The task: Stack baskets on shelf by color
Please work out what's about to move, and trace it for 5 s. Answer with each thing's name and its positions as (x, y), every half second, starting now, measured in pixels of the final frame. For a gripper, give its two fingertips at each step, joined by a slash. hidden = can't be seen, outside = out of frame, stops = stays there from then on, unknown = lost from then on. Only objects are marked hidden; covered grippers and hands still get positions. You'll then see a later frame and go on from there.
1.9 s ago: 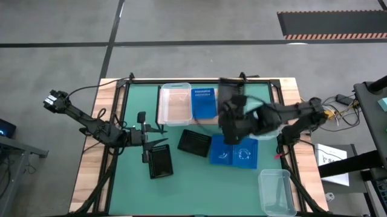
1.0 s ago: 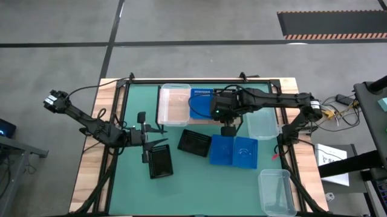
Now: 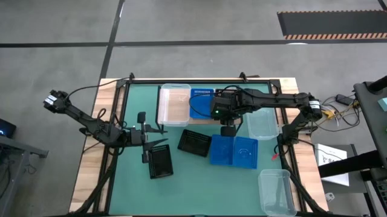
black slotted basket: (195, 143) (195, 143) (195, 143) (195, 143) (195, 143) (194, 143) (193, 145) (192, 147) (192, 151) (193, 151) (219, 108)
robot's right gripper: (221, 120)/(221, 116) (218, 129)/(218, 125) (213, 158)/(212, 155) (208, 167)/(206, 164) (204, 161)/(201, 156) (204, 162)/(202, 159) (196, 166)/(194, 163) (198, 165)/(196, 162) (197, 165)/(197, 165) (203, 168)/(203, 168) (218, 127)/(218, 127)

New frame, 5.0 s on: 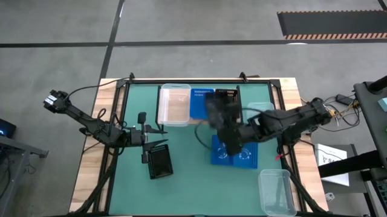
black slotted basket: (219, 108) (228, 99) (228, 99) (228, 99) (227, 101) stops
robot's left gripper: (167, 133)/(168, 138) (167, 133)/(168, 138) (167, 133)/(168, 138) (167, 133)/(168, 138) (167, 133)/(168, 138) (167, 133)/(168, 138) (177, 146)/(176, 152) (192, 171)/(192, 176) (173, 203)/(174, 205) (174, 199)/(175, 200) (157, 203)/(158, 205)
robot's right gripper: (218, 127)/(218, 127) (224, 116)/(224, 116) (224, 113)/(224, 113) (224, 113)/(224, 113) (224, 114)/(224, 114) (224, 117)/(225, 114) (224, 126)/(224, 123) (218, 139)/(218, 138) (222, 137)/(221, 136) stops

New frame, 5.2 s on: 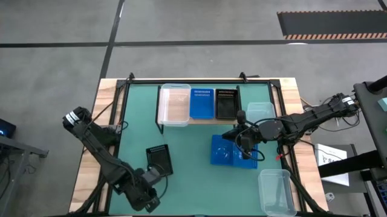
clear plastic bin: (277, 192) (277, 192) (277, 192) (277, 192) (277, 192) (277, 192) (277, 192) (276, 192) (272, 186) (268, 176) (253, 164)
robot's left gripper: (155, 194)/(156, 196) (162, 185)/(162, 190) (166, 178)/(166, 187) (170, 174)/(170, 182) (170, 174)/(171, 183) (173, 169)/(174, 177) (176, 162)/(177, 170) (177, 162)/(178, 170) (178, 162)/(179, 171) (183, 169)/(183, 177) (186, 184)/(184, 193)
robot's right gripper: (222, 136)/(222, 136) (222, 137)/(222, 136) (224, 154)/(223, 150) (225, 161)/(223, 155) (238, 156)/(237, 150) (257, 178)/(257, 173) (279, 214)/(278, 207) outside/(280, 214) (279, 215)/(279, 215) (275, 196)/(275, 196) (269, 185)/(269, 185)

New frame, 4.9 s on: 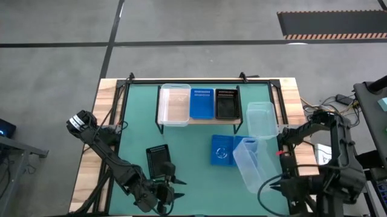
clear plastic bin: (255, 165) (243, 153) (229, 133) (212, 113) (192, 91) (179, 89) (175, 94) (175, 98) (176, 98) stops
robot's left gripper: (186, 184)/(184, 193) (186, 183)/(184, 192) (180, 169)/(178, 177) (167, 149)/(167, 159) (158, 139)/(159, 149) (155, 136)/(156, 145) stops
robot's right gripper: (270, 187)/(270, 187) (256, 173)/(256, 173) (237, 154)/(237, 154) (222, 128)/(222, 128) (191, 107)/(191, 107) (174, 106)/(174, 106) (171, 110)/(171, 110) (171, 114)/(171, 114) (172, 115)/(172, 114) (171, 114)/(171, 109) (164, 104)/(164, 103)

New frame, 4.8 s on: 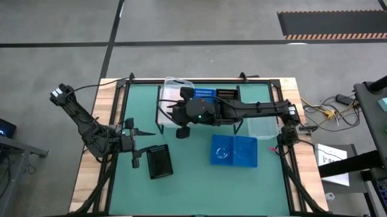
robot's right gripper: (168, 110)/(169, 106) (159, 98)/(159, 98) (161, 97)/(161, 97) (178, 114)/(178, 108) (182, 120)/(182, 113) (179, 119)/(179, 116) (178, 115)/(178, 115) (181, 114)/(181, 114) (181, 114)/(181, 114) (179, 115)/(179, 112) (184, 113)/(184, 109)

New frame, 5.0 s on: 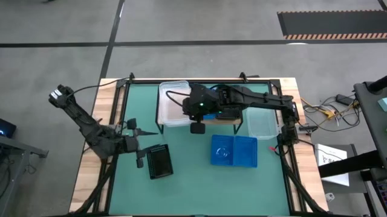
blue slotted basket: (222, 150) (222, 150) (222, 150) (222, 150) (222, 150) (222, 150) (222, 150) (220, 150) (216, 137) (210, 121) (204, 105)
robot's left gripper: (158, 134)/(160, 143) (171, 133)/(172, 133) (166, 120)/(166, 120) (169, 128)/(169, 128) (169, 133)/(169, 133) stops
robot's right gripper: (184, 113)/(184, 109) (201, 125)/(201, 125) (202, 136)/(202, 136) (207, 147)/(207, 147) (216, 162)/(216, 162) (221, 167)/(220, 166) (220, 168)/(220, 162) (219, 165)/(219, 165) (212, 170)/(212, 170) (205, 171)/(204, 170) (205, 123)/(205, 123)

